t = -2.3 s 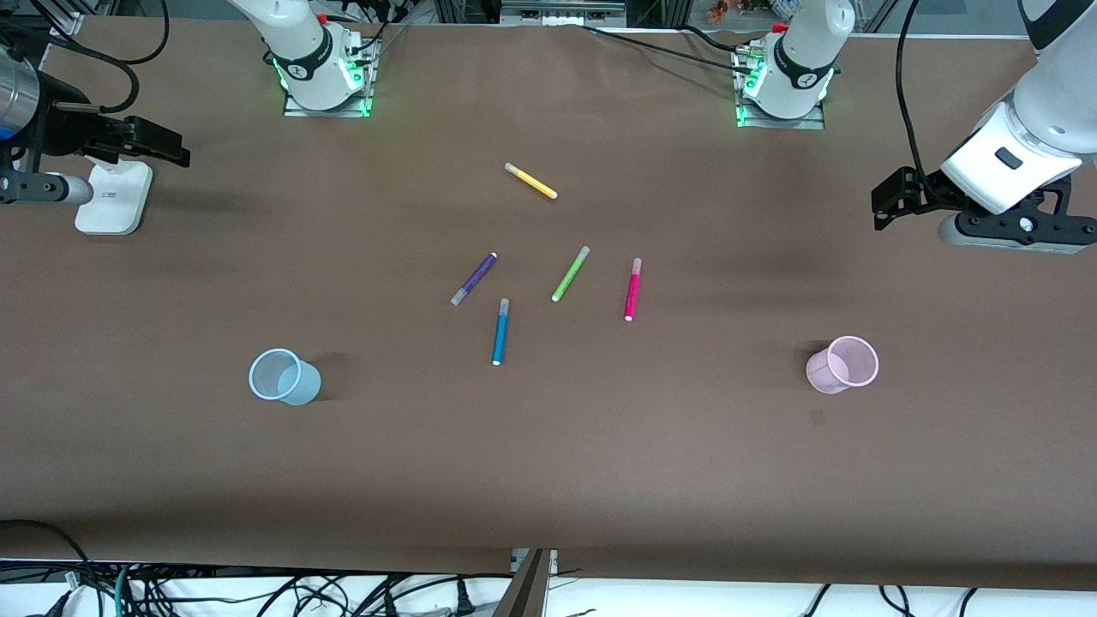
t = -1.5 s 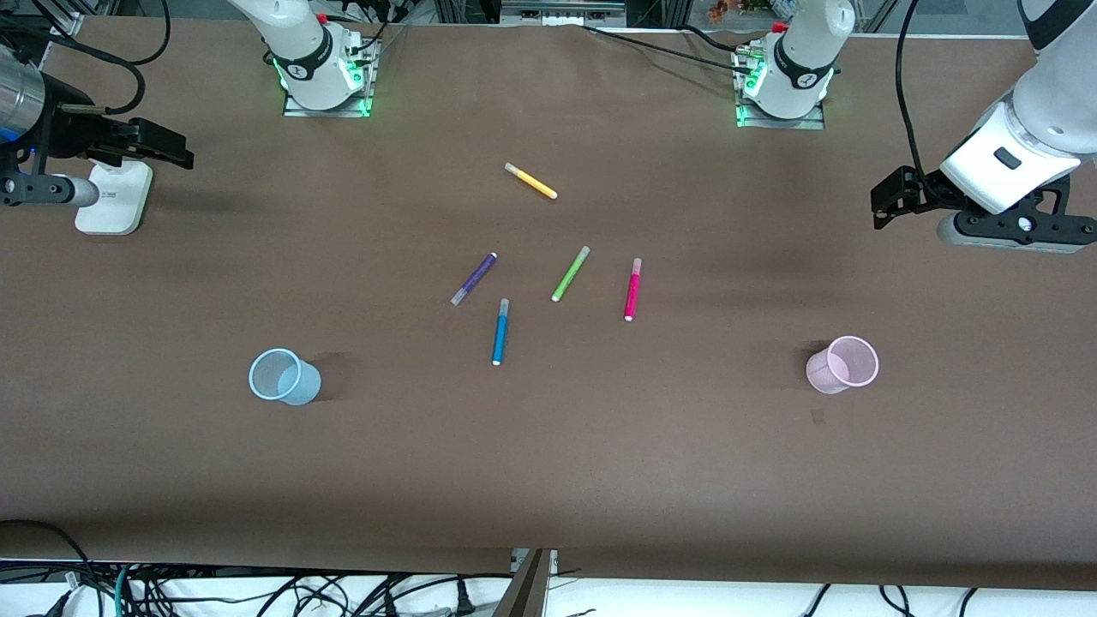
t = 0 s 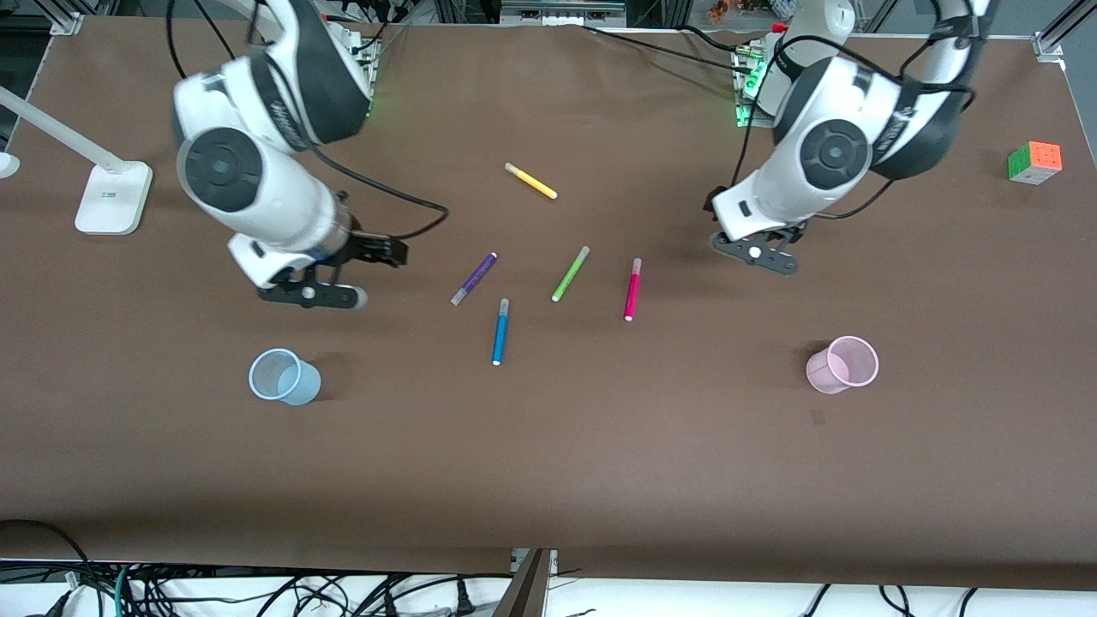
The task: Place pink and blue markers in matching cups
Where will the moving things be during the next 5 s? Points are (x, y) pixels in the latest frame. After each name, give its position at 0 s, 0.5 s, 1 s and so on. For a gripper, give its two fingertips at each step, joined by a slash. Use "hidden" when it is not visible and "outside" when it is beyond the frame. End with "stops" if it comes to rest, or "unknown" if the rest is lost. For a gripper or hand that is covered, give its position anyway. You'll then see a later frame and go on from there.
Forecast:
blue marker: (500, 331) (500, 331) (500, 331) (500, 331) (500, 331) (500, 331) (500, 332) (484, 336) (425, 328) (346, 326) (313, 329)
pink marker: (633, 290) (633, 290) (633, 290) (633, 290) (623, 288) (633, 285) (682, 277) (748, 267) (810, 274) (863, 294) (862, 319)
robot's left gripper: (717, 217)/(766, 235) (664, 232)/(704, 254) (635, 251)/(669, 276) (632, 259)/(658, 280) (633, 264)/(641, 270) (643, 261)/(650, 267) (696, 243)/(704, 249) (771, 233)/(780, 239) (844, 236)/(852, 244) (906, 251)/(915, 260) (933, 284)/(941, 294)
robot's right gripper: (335, 256)/(392, 263) (424, 276)/(475, 286) (445, 296)/(492, 306) (457, 315)/(500, 324) (469, 323)/(512, 331) (475, 326)/(516, 333) (496, 332)/(507, 334) (479, 335)/(488, 337) (422, 326)/(432, 328) (342, 323)/(350, 325) (307, 326)/(312, 330)

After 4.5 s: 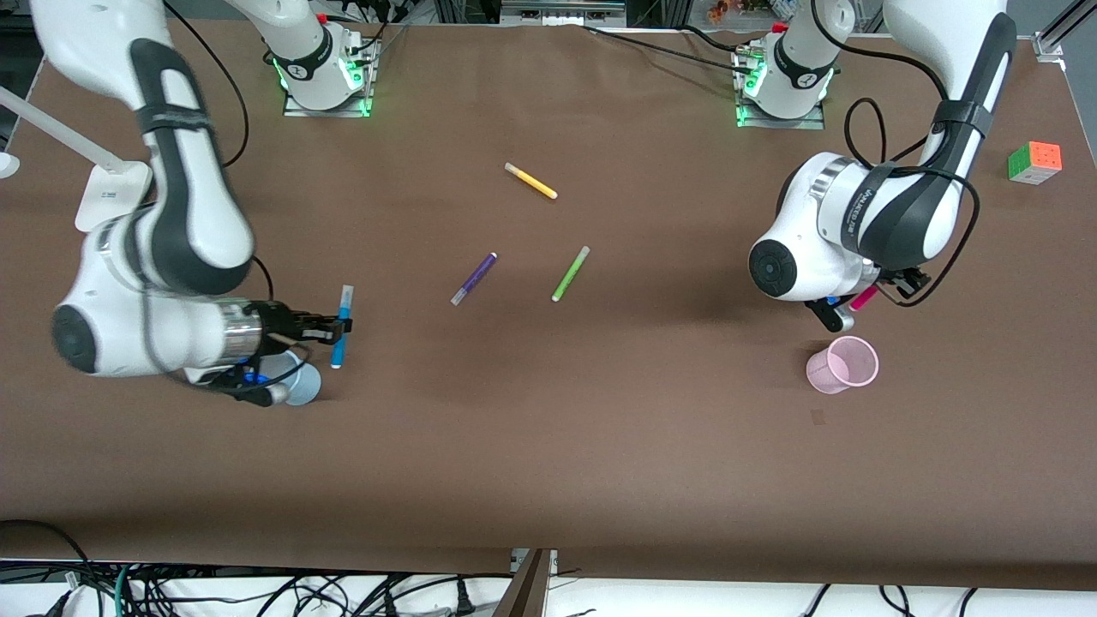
blue marker: (341, 326) (312, 329) (282, 332) (267, 335) (274, 336) (281, 363) (285, 375) stops
pink marker: (866, 295) (862, 320) (858, 346) (853, 363) stops
robot's left gripper: (909, 253)/(917, 262) (935, 286)/(942, 296) (932, 319)/(937, 330) (898, 332)/(901, 343) (885, 320)/(901, 364) (886, 319)/(905, 368) (877, 308)/(906, 355) (864, 275)/(919, 311) (852, 266)/(922, 286) (937, 273)/(1013, 280) (928, 226)/(1000, 232)
robot's right gripper: (340, 323)/(348, 325) (305, 327)/(309, 331) (253, 330)/(254, 335) (276, 330)/(277, 336) (277, 331)/(278, 337) (276, 329)/(277, 340) (264, 328)/(268, 348) (216, 284)/(241, 297) (136, 189)/(189, 200) (141, 161)/(201, 171) (145, 160)/(209, 169)

